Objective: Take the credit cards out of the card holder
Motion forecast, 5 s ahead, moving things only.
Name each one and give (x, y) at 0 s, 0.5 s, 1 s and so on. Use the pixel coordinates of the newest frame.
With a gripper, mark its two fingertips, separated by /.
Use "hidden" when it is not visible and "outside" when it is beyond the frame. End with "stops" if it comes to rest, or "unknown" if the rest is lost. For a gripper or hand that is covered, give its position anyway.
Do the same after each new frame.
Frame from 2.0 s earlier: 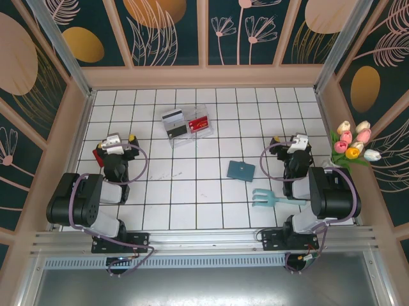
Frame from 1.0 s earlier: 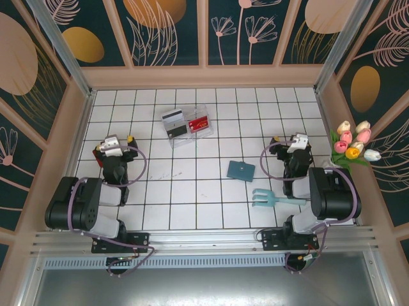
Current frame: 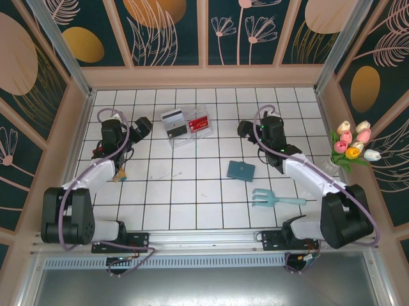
teal card holder: (241, 171) (241, 171) (241, 171) (241, 171) (240, 171) (237, 175) (227, 177) (213, 175) (196, 176) stops
robot's left gripper: (132, 133)/(147, 122) (158, 134)/(169, 122) (165, 124)/(176, 113) (161, 127)/(172, 115) (149, 131)/(163, 119) (147, 135)/(162, 123) (144, 139)/(159, 127) (144, 146)/(159, 134) (158, 159)/(169, 149) (173, 175)/(181, 168) (182, 179)/(187, 174)
robot's right gripper: (244, 125)/(264, 132) (227, 135)/(246, 143) (228, 143)/(246, 152) (233, 153)/(253, 162) (230, 155)/(251, 159) (225, 165)/(246, 169) (219, 177)/(236, 179) (212, 177)/(224, 178) (196, 173)/(209, 173) (200, 167)/(209, 169) (198, 171)/(206, 173)

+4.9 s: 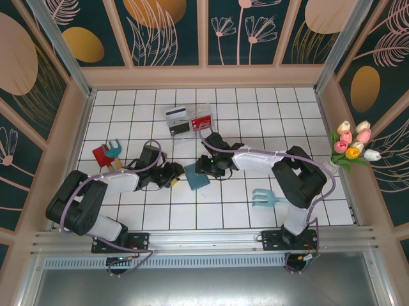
teal card holder: (197, 176) (196, 175) (196, 173) (196, 170) (196, 166) (193, 170) (194, 170) (194, 171) (194, 170) (194, 167) (198, 166)
robot's left gripper: (179, 179)/(185, 173) (186, 178)/(190, 173) (190, 172)/(191, 171) (190, 165)/(191, 165) (190, 166)/(190, 166) (187, 169)/(188, 168) (188, 169)/(189, 169) (188, 169)/(189, 169) (188, 169)/(188, 169) (188, 166)/(189, 166) (189, 165)/(190, 165)
robot's right gripper: (198, 171)/(206, 172) (197, 172)/(205, 174) (200, 170)/(208, 172) (197, 167)/(207, 169) (197, 166)/(207, 168) (209, 164)/(219, 167) (195, 164)/(200, 164) (194, 168)/(200, 169) (199, 167)/(199, 168) (205, 166)/(211, 168) (205, 164)/(209, 165)

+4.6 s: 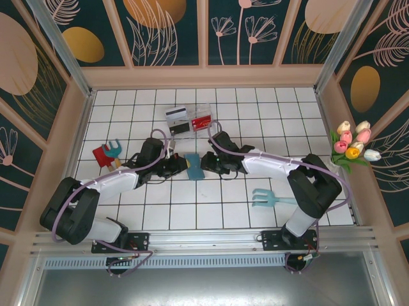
teal card holder: (194, 166) (199, 166) (203, 165) (204, 163) (202, 160) (204, 159) (210, 158) stops
robot's left gripper: (188, 166)/(189, 165) (190, 165)/(190, 165) (189, 166)/(193, 164) (180, 160)/(195, 153) (164, 159)/(179, 150) (171, 162)/(186, 154) (191, 154)/(200, 150) (197, 163)/(204, 160) (197, 156)/(203, 153) (198, 164)/(204, 161) (197, 163)/(204, 160)
robot's right gripper: (204, 165)/(210, 167) (206, 165)/(209, 166) (212, 164)/(213, 164) (212, 157)/(213, 157) (206, 152)/(206, 152) (224, 152)/(225, 152) (232, 156)/(232, 156) stops

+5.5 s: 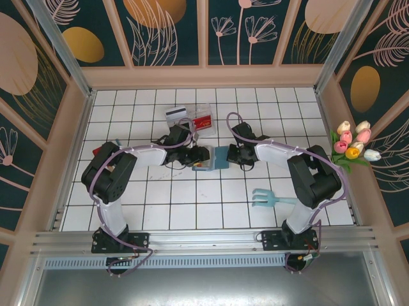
teal card holder: (211, 158) (210, 159) (209, 158) (209, 159) (211, 160) (209, 160) (208, 160) (208, 160) (208, 161) (204, 169) (204, 169)
red credit card: (203, 157) (203, 157) (203, 157) (203, 157) (204, 158) (203, 158) (202, 158) (201, 158) (201, 159) (198, 168) (197, 168)
robot's left gripper: (202, 161)/(209, 158) (208, 152)/(216, 149) (210, 157)/(217, 154) (220, 156)/(227, 154) (219, 159)/(225, 157) (219, 160)/(221, 159) (209, 153)/(212, 151) (190, 158)/(199, 154) (191, 161)/(195, 160) (183, 176)/(188, 174) (185, 165)/(189, 163)
robot's right gripper: (233, 159)/(233, 159) (233, 159)/(233, 160) (230, 154)/(237, 156) (235, 147)/(244, 151) (232, 147)/(237, 150) (224, 154)/(224, 154) (221, 156)/(222, 156) (219, 155)/(222, 156) (216, 156)/(219, 158) (213, 165)/(216, 166) (203, 153)/(206, 153)

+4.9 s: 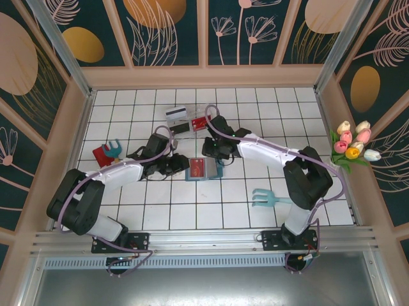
red credit card: (197, 168) (197, 168) (197, 168) (197, 168) (198, 168) (198, 168) (200, 168) (202, 168) (202, 168) stops
robot's left gripper: (185, 167)/(189, 165) (188, 165)/(191, 164) (191, 164)/(193, 162) (191, 164)/(193, 163) (190, 166)/(192, 165) (190, 166)/(192, 165) (189, 166)/(192, 164) (192, 163)/(195, 162) stops
robot's right gripper: (206, 152)/(210, 153) (199, 157)/(200, 158) (202, 163)/(204, 164) (205, 166)/(208, 167) (203, 168)/(206, 170) (204, 170)/(206, 170) (207, 171)/(207, 171) (208, 171)/(210, 173) (208, 168)/(212, 170) (207, 168)/(210, 170) (207, 169)/(208, 170)

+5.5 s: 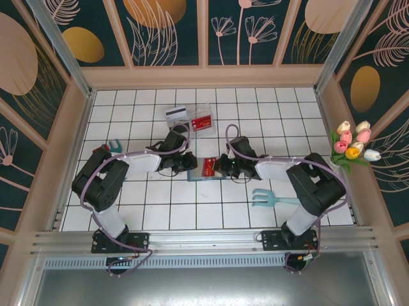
red credit card: (209, 167) (212, 161) (215, 145) (213, 136) (211, 132) (207, 114) (205, 112) (203, 116) (201, 119) stops
robot's left gripper: (193, 166)/(195, 165) (193, 160)/(198, 158) (191, 147)/(203, 142) (202, 140)/(206, 136) (207, 137)/(207, 137) (202, 123)/(203, 123) (199, 121)/(199, 121) stops
robot's right gripper: (214, 168)/(215, 168) (217, 161)/(217, 162) (220, 147)/(220, 148) (219, 137)/(219, 137) (216, 134)/(216, 134) (217, 128)/(223, 135) (225, 135)/(241, 142) (227, 139)/(243, 146) (228, 138)/(244, 147) (228, 138)/(244, 147) (223, 138)/(240, 146)

